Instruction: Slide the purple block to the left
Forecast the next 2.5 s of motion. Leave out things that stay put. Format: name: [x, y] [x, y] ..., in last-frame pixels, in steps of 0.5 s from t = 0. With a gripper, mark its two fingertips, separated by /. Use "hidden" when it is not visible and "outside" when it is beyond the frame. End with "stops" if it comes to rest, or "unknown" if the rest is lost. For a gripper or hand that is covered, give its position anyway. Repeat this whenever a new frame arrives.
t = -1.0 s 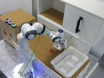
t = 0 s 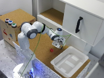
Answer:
purple block: hidden [54, 44] [52, 43] [50, 42] [48, 42] [48, 42]
gripper: [59, 45]/[59, 45] [57, 44]/[57, 44] [55, 42]/[55, 42] [52, 40]/[52, 40] [50, 39]/[50, 39] [52, 40]/[52, 40]

